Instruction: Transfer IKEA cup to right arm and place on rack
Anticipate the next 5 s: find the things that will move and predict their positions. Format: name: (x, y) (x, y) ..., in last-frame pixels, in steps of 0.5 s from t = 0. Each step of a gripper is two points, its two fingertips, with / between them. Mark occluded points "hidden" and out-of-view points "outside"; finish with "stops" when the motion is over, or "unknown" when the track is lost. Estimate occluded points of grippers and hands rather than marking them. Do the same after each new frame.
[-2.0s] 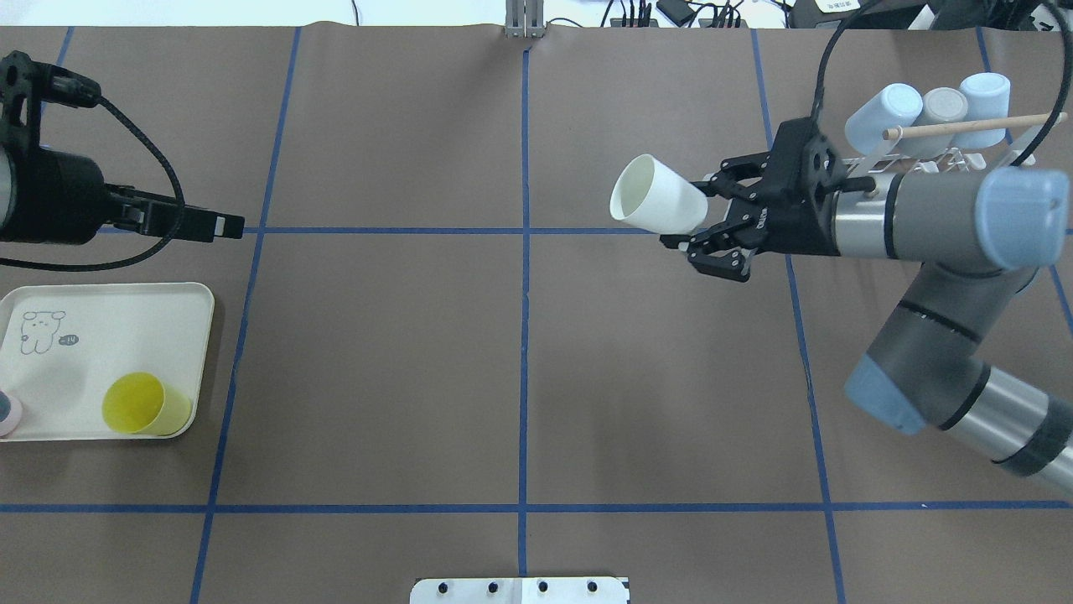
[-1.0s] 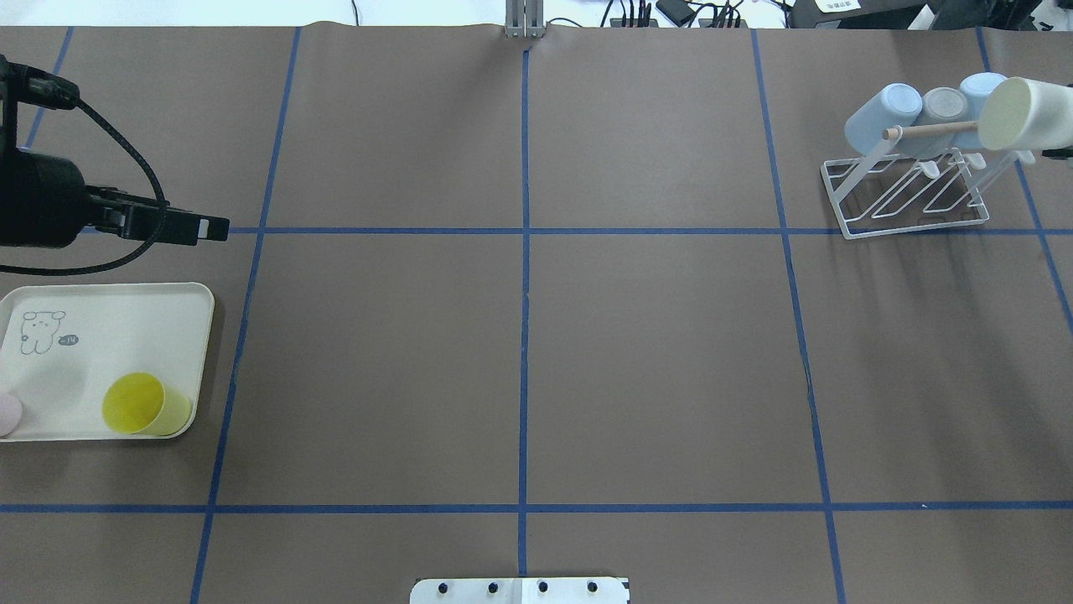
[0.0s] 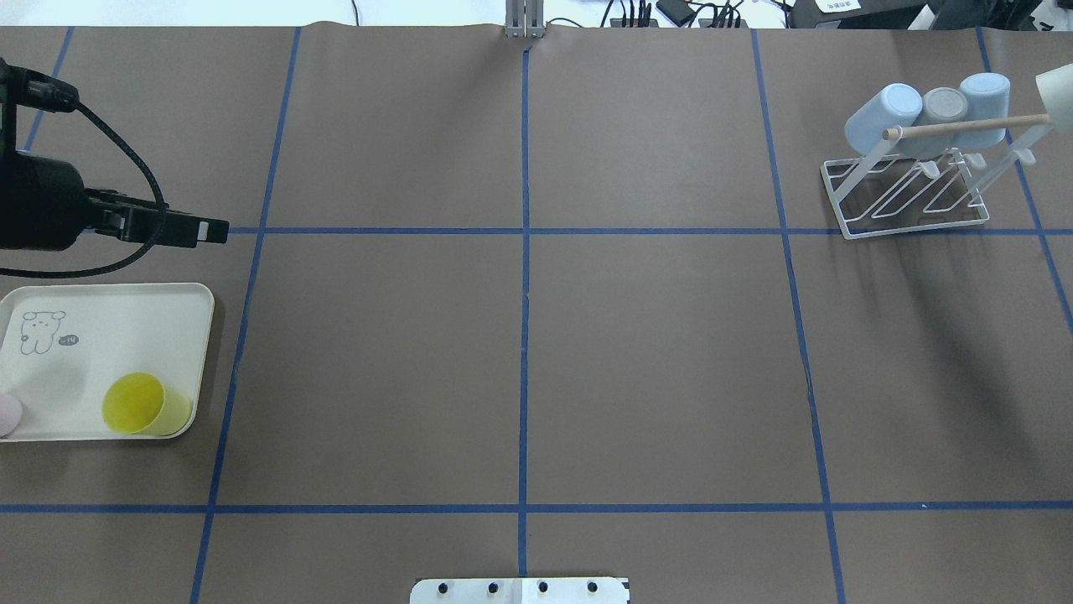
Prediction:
white cup: (1068, 97) (1050, 109) (1029, 131) (1015, 145) (1003, 152) (994, 151) (990, 153) (983, 158) (958, 179) stops
robot's left gripper: (172, 214)/(226, 232) (174, 217)/(229, 233) (176, 218)/(230, 234) (176, 218)/(231, 233) (176, 218)/(231, 234) (177, 218)/(232, 233) (178, 218)/(232, 232) (178, 219)/(232, 233) (178, 219)/(233, 233) (171, 218)/(227, 232) (109, 228)/(171, 244)
robot's right gripper: outside outside outside/(1049, 89) (1068, 140)/(1034, 103) (1058, 138)/(1023, 104) (1051, 134)/(1016, 100) (1044, 139)/(1008, 106) (1039, 144)/(1003, 112) (1045, 150)/(995, 106) (1008, 156)/(978, 98) (912, 194)/(939, 123)

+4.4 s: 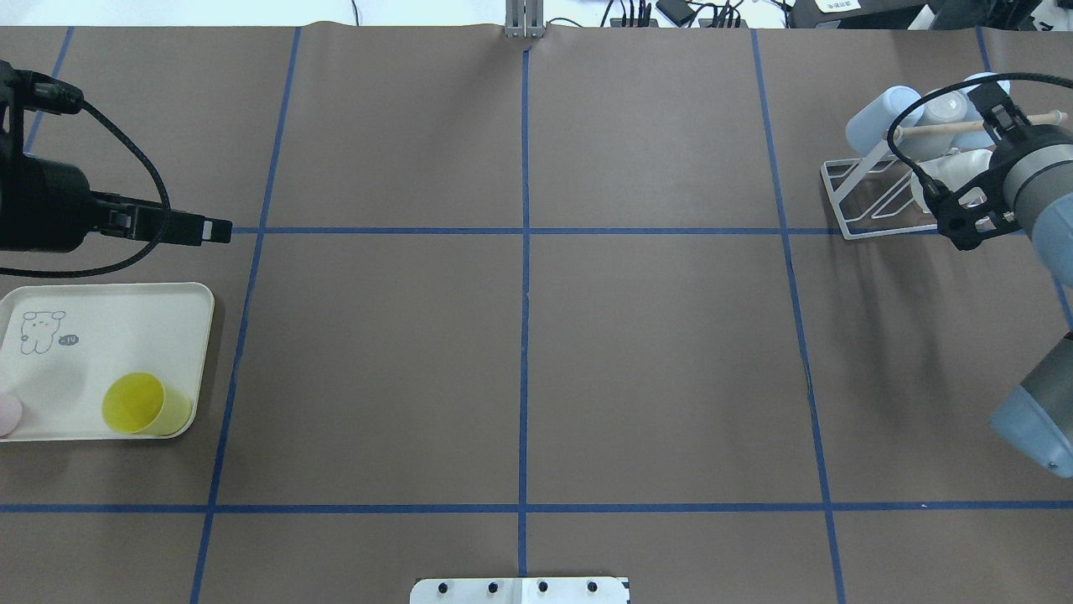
yellow cup: (146, 404) (146, 404) (146, 404) (146, 404) (146, 404) (146, 404) (149, 399) (129, 373) (143, 312) (288, 265) (398, 253)
robot's left gripper: (173, 218)/(228, 232) (117, 225)/(178, 242) (69, 271)/(134, 288) (85, 338)/(149, 360) (89, 376)/(151, 400) (86, 381)/(145, 404) (116, 387)/(133, 394) (98, 357)/(100, 358) (107, 297)/(109, 298) (259, 249)/(260, 249) (374, 256)/(376, 255)
robot's right gripper: (1017, 152)/(981, 97) (922, 191)/(944, 120) (842, 232)/(886, 172) (814, 263)/(852, 209) (812, 267)/(850, 212) (811, 269)/(849, 214) (809, 273)/(846, 218) (801, 274)/(836, 220) (746, 279)/(777, 224) (690, 289)/(718, 232) (617, 323)/(635, 259)

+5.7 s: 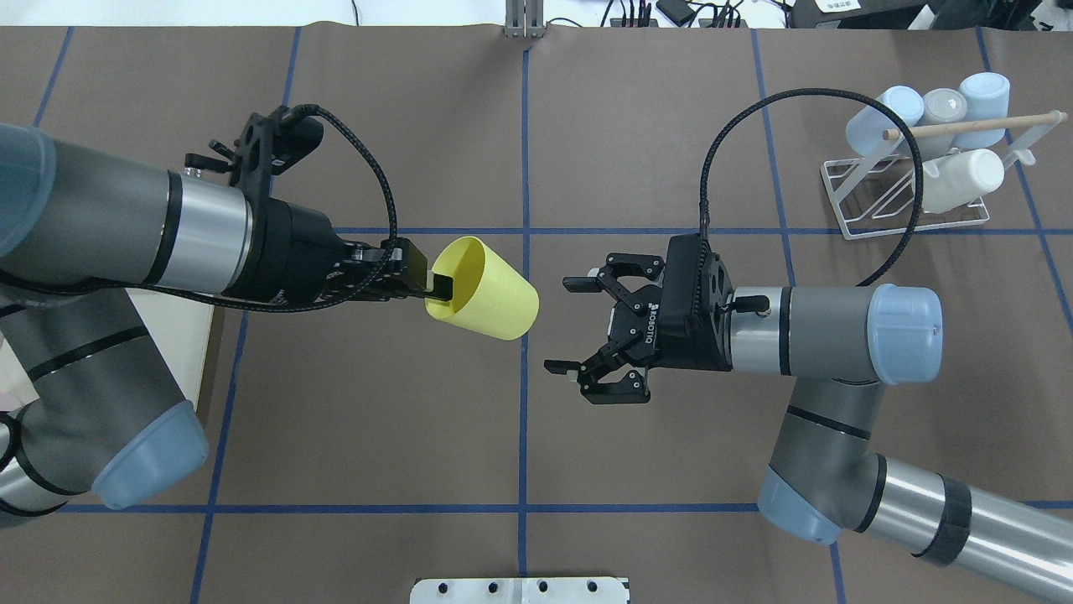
yellow cup: (483, 290) (503, 308) (519, 321) (523, 322) (526, 324) (527, 321) (537, 307) (589, 253) (683, 177) (822, 119) (962, 103)
robot's left gripper: (450, 289)/(451, 289) (473, 307)/(475, 307) (488, 322)/(489, 321) (494, 323)/(496, 323) (495, 323)/(496, 323) (495, 323)/(496, 323) (476, 318)/(509, 312) (386, 267)/(445, 262) (230, 227)/(291, 242) (131, 198)/(193, 226) (111, 197)/(172, 227)
robot's right gripper: (546, 364)/(563, 288) (537, 373)/(553, 296) (535, 376)/(551, 298) (535, 377)/(551, 299) (532, 373)/(547, 302) (530, 369)/(543, 306) (537, 358)/(548, 302) (587, 298)/(600, 249) (687, 219)/(700, 173) (832, 152)/(842, 100) (1006, 122)/(1017, 65)

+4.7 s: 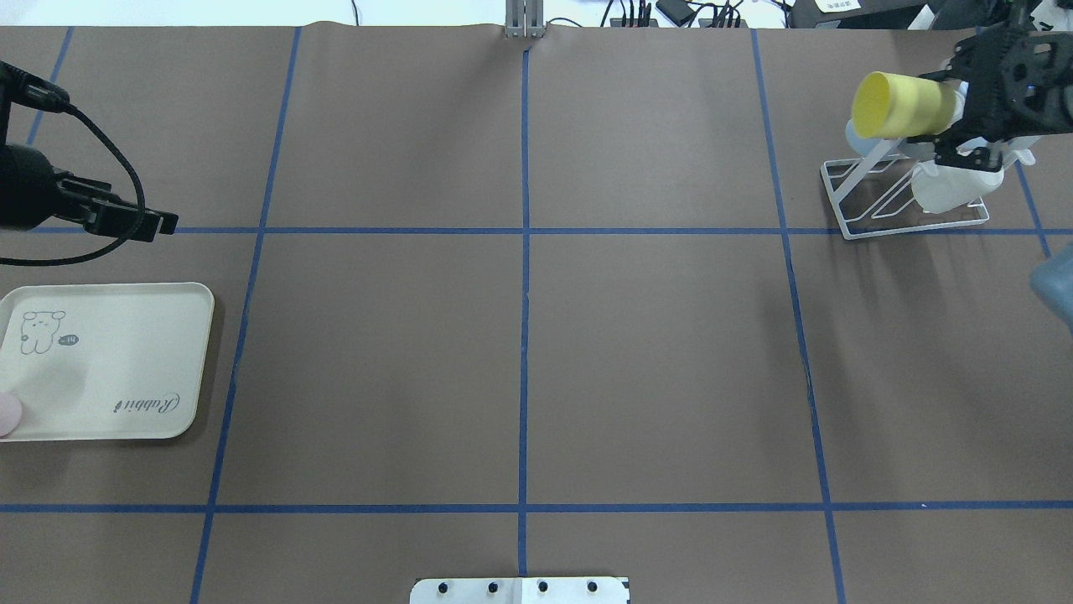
yellow cup: (904, 106) (1013, 101) (976, 122) (977, 138) (964, 139) (956, 147) (944, 157) (922, 183) hidden hidden (912, 190)
robot's left gripper: (112, 194)/(174, 224) (111, 197)/(172, 227) (113, 199)/(174, 228) (116, 201)/(176, 229) (117, 203)/(177, 231) (117, 203)/(178, 231) (118, 203)/(178, 231) (118, 204)/(178, 231) (110, 207)/(170, 235) (33, 223)/(93, 261) outside
robot's right gripper: (912, 137)/(922, 83) (1051, 117)/(1058, 61) (1022, 135)/(1008, 84) (1018, 145)/(988, 104) (1004, 144)/(972, 105) (993, 151)/(961, 114) (981, 161)/(948, 126) (977, 173)/(932, 127) (936, 161)/(898, 107) (836, 190)/(846, 117) (733, 233)/(784, 175)

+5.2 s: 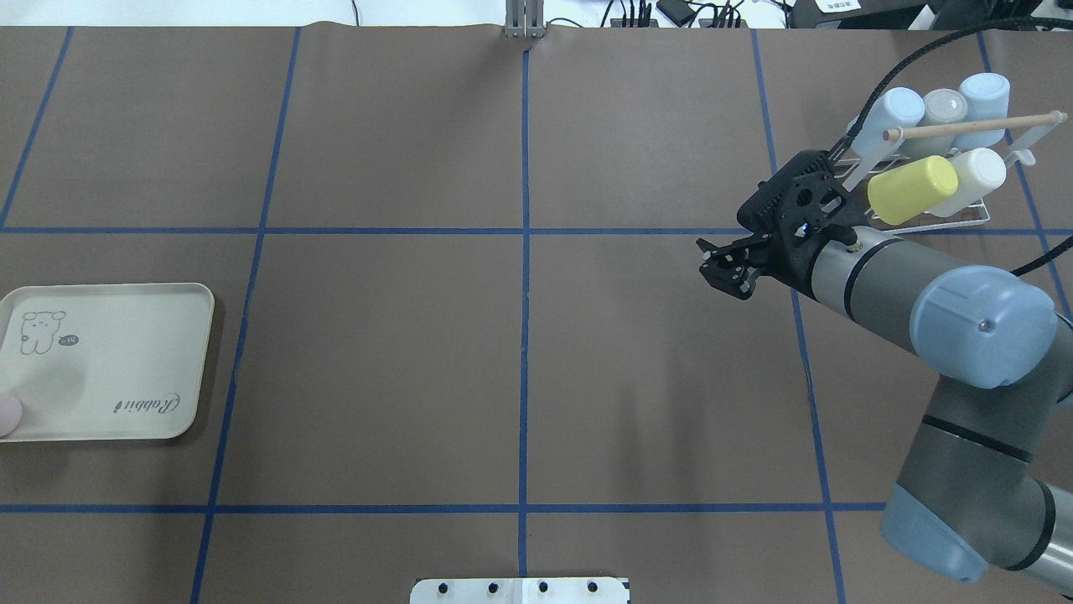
pink cup: (2, 413) (2, 413) (2, 413) (2, 411) (3, 406) (5, 410) (7, 390) (32, 320) (99, 254) (249, 247) (397, 278)
robot's left gripper: outside outside outside outside outside outside outside outside (66, 235)/(67, 235) (216, 224)/(217, 224) (389, 272)/(390, 271)
robot's right gripper: (704, 243)/(758, 191) (673, 259)/(730, 212) (671, 264)/(728, 217) (673, 266)/(728, 219) (673, 266)/(728, 220) (673, 267)/(728, 221) (671, 269)/(725, 222) (627, 276)/(680, 229) (544, 293)/(596, 241) (517, 346)/(557, 283) (482, 365)/(518, 295)

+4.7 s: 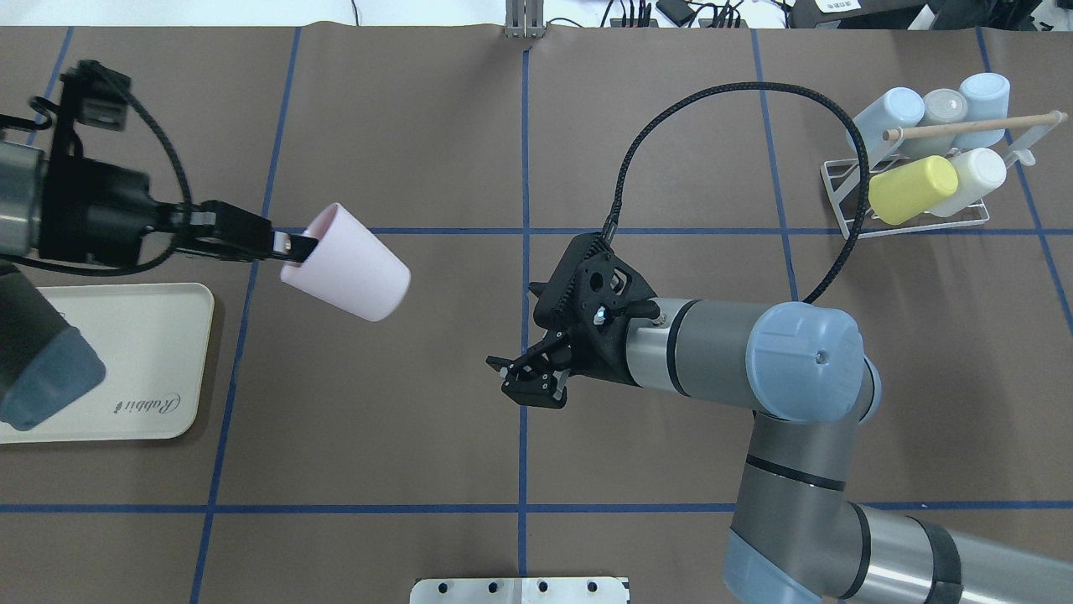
pink cup: (345, 265) (442, 290) (471, 298) (482, 302) (482, 303) (481, 307) (483, 307) (552, 266) (649, 209) (792, 155) (1005, 108)
robot's left gripper: (314, 249)/(315, 249) (420, 283)/(421, 282) (441, 285)/(442, 285) (453, 295)/(454, 295) (452, 297)/(453, 296) (452, 297)/(453, 297) (439, 289)/(457, 284) (353, 233)/(394, 228) (179, 189)/(224, 210) (34, 166)/(78, 204) (14, 168)/(58, 207)
robot's right gripper: (495, 360)/(532, 293) (479, 365)/(514, 295) (475, 365)/(511, 294) (475, 365)/(511, 294) (475, 364)/(510, 294) (477, 356)/(504, 301) (480, 352)/(505, 302) (511, 327)/(536, 280) (608, 268)/(631, 223) (800, 183)/(815, 127) (1044, 138)/(1040, 76)

